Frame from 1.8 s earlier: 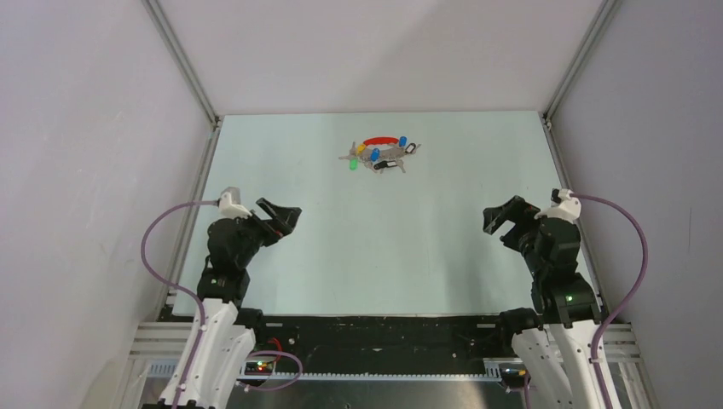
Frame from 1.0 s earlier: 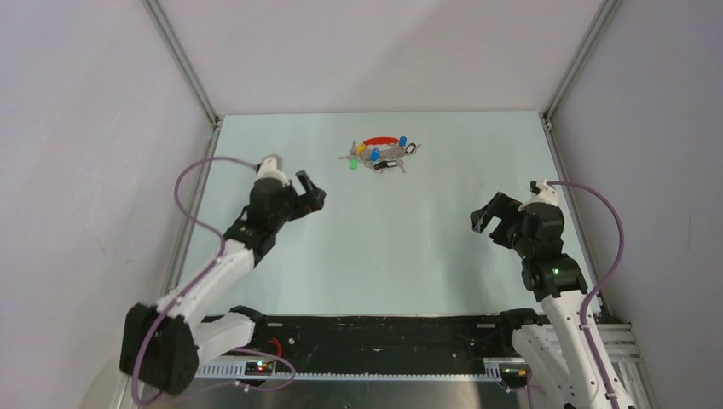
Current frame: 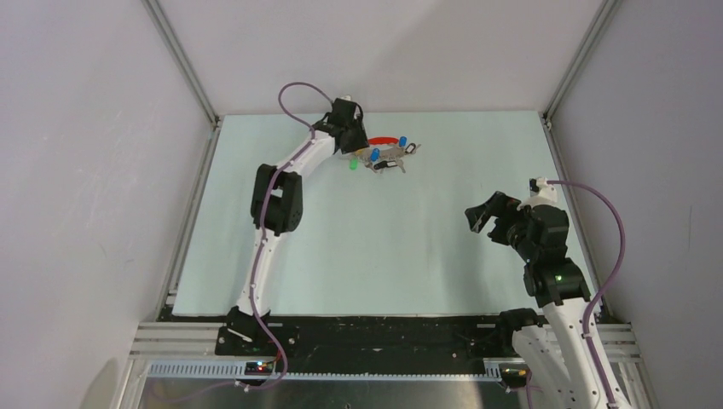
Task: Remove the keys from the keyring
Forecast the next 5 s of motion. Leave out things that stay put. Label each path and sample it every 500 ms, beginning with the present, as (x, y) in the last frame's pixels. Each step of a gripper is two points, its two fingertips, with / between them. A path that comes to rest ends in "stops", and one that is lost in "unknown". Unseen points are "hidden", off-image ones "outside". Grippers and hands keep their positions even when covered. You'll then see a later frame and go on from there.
robot's left gripper: (356, 149)/(367, 145) (355, 175)/(355, 175) (331, 193)/(349, 189) (314, 146)/(340, 139) (340, 146)/(364, 138) (363, 163)/(363, 163) (348, 185)/(359, 181) (354, 145)/(366, 139) (354, 207)/(354, 207) (327, 215)/(348, 213) (312, 195)/(342, 191)
robot's right gripper: (467, 211)/(495, 219) (469, 210)/(497, 218) (468, 213)/(495, 221) (466, 214)/(493, 220) (466, 213)/(493, 220) (466, 214)/(493, 220) (467, 214)/(494, 221) (467, 214)/(494, 220) (466, 214)/(492, 221) (462, 214)/(488, 221) (406, 197)/(433, 201)

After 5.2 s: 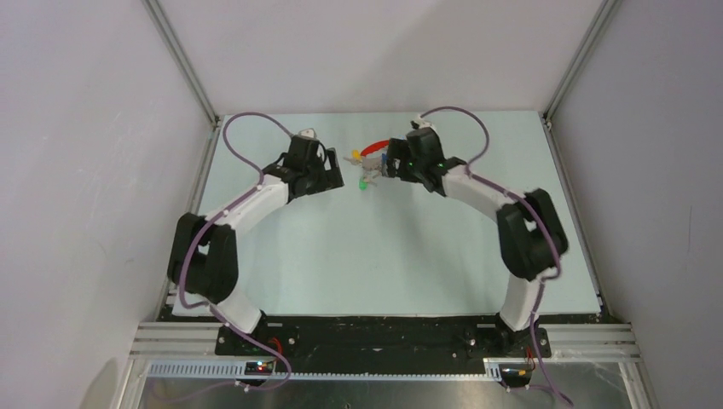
red-handled metal keyring with tagged keys: (382, 158) (381, 162) (382, 193) (382, 248) (380, 233) (388, 224) (385, 226) (382, 224) (361, 194) (344, 207) (337, 218)
robot's left gripper: (312, 189)/(340, 182) (315, 182)/(341, 173) (313, 193)/(338, 184) (324, 222)/(349, 219) (346, 225)/(366, 224) (356, 209)/(371, 203) (373, 228)/(382, 219) (385, 220)/(386, 220) (355, 186)/(357, 185) (325, 183)/(330, 185) (325, 183)/(329, 187)
robot's right gripper: (384, 170)/(410, 174) (376, 159)/(395, 163) (394, 192)/(394, 192) (396, 241)/(396, 241) (393, 221)/(393, 221) (396, 213)/(396, 213) (391, 214)/(391, 214) (389, 214)/(389, 214) (393, 237)/(413, 221) (403, 210)/(422, 197) (399, 208)/(416, 194)

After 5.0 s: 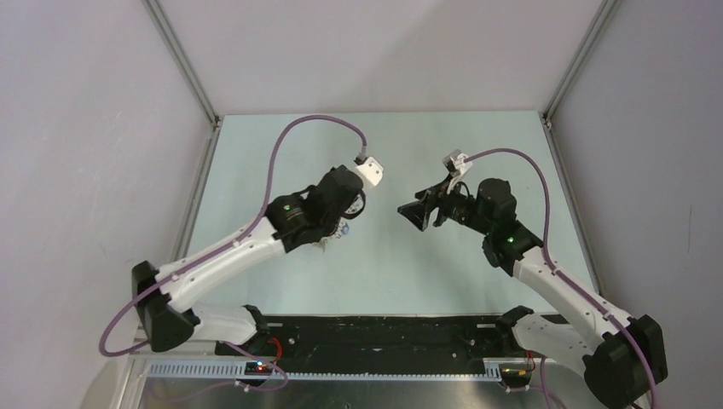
red-handled metal keyring with tagged keys: (337, 219) (358, 226) (361, 228) (363, 226) (387, 195) (394, 183) stops
robot's left gripper: (328, 184)/(332, 188) (356, 198)/(359, 203) (363, 202)/(366, 207) (361, 187)/(371, 202) (301, 179)/(334, 193) (331, 201)/(349, 215) (354, 204)/(362, 214) (359, 198)/(362, 202) (359, 198)/(360, 200) (357, 196)/(358, 198) (364, 196)/(365, 196)
robot's right gripper: (399, 207)/(415, 194) (393, 197)/(400, 184) (378, 211)/(381, 201) (379, 209)/(379, 209) (406, 185)/(406, 185) (416, 173)/(416, 173) stops

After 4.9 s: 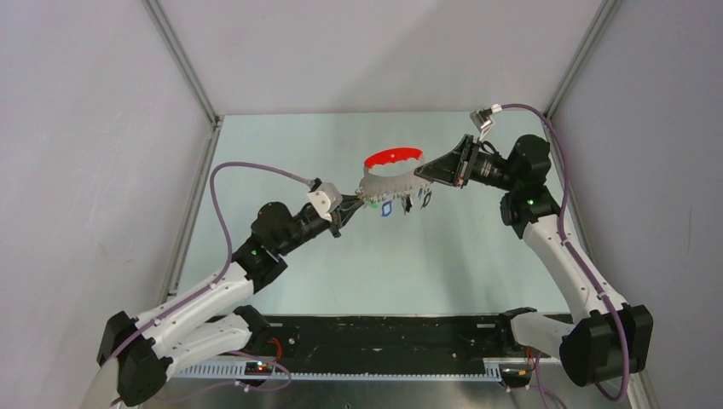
red-handled metal keyring with tagged keys: (395, 177) (394, 177) (395, 177) (395, 178) (391, 187) (356, 219) (332, 226) (320, 236) (358, 229) (349, 236) (377, 202)
robot's left gripper: (364, 197)/(365, 198) (363, 192)/(363, 192) (358, 189)/(360, 191) (366, 195)/(367, 196) (359, 192)/(359, 192) (343, 196)/(343, 196) (330, 190)/(330, 190) (342, 202)/(342, 202) (353, 208)/(353, 208) (353, 198)/(353, 198) (354, 192)/(354, 192)
robot's right gripper: (417, 170)/(417, 170) (416, 170)/(416, 170) (417, 170)/(417, 170) (417, 169)/(417, 169) (421, 174)/(421, 174) (418, 196)/(425, 195) (391, 213)/(400, 200) (383, 217)/(388, 199) (384, 227)/(391, 198) (361, 241)/(364, 208) (357, 210)/(358, 209)

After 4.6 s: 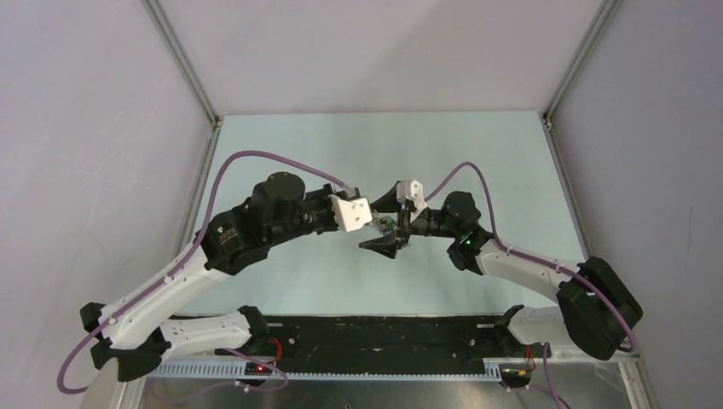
red-handled metal keyring with tagged keys: (371, 220) (379, 195) (385, 172) (383, 158) (380, 162) (379, 162) (379, 162) (379, 169) (355, 205) (345, 213) (348, 216)
robot's left gripper: (353, 197)/(353, 197) (351, 190)/(351, 190) (334, 185)/(346, 197) (343, 185)/(368, 214) (356, 176)/(378, 203) (364, 179)/(376, 194) (369, 184)/(372, 188) (363, 178)/(363, 178) (333, 181)/(333, 181) (340, 180)/(340, 180) (350, 178)/(350, 178)
robot's right gripper: (359, 242)/(361, 210) (362, 203)/(362, 201) (385, 164)/(386, 162) (381, 154)/(382, 152) (379, 159)/(380, 157) (378, 159)/(379, 157) (378, 161)/(378, 158) (383, 164)/(384, 159) (380, 234)/(384, 221) (387, 204)/(392, 194) (395, 179)/(399, 172)

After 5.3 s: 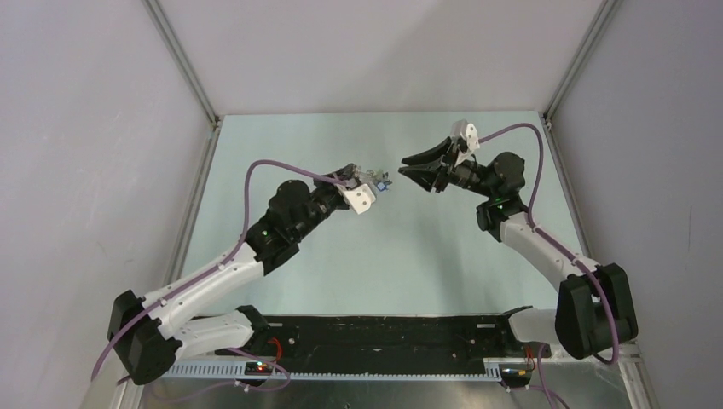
red-handled metal keyring with tagged keys: (364, 183) (358, 233) (370, 212) (374, 223) (375, 226) (371, 213) (380, 210) (368, 227) (362, 219) (367, 213) (360, 210)
robot's left gripper: (354, 166)/(354, 166) (363, 184)/(363, 184) (367, 191)/(367, 191) (368, 193)/(368, 193) (367, 192)/(367, 192) (368, 192)/(368, 192) (366, 190)/(366, 190) stops
robot's right gripper: (399, 168)/(402, 160) (385, 190)/(386, 180) (378, 199)/(377, 191) (370, 200)/(370, 199) (378, 191)/(378, 191) (376, 188)/(376, 188) (377, 195)/(377, 195) (367, 200)/(367, 200) (365, 206)/(364, 196) (380, 209)/(383, 193) (373, 205)/(375, 197)

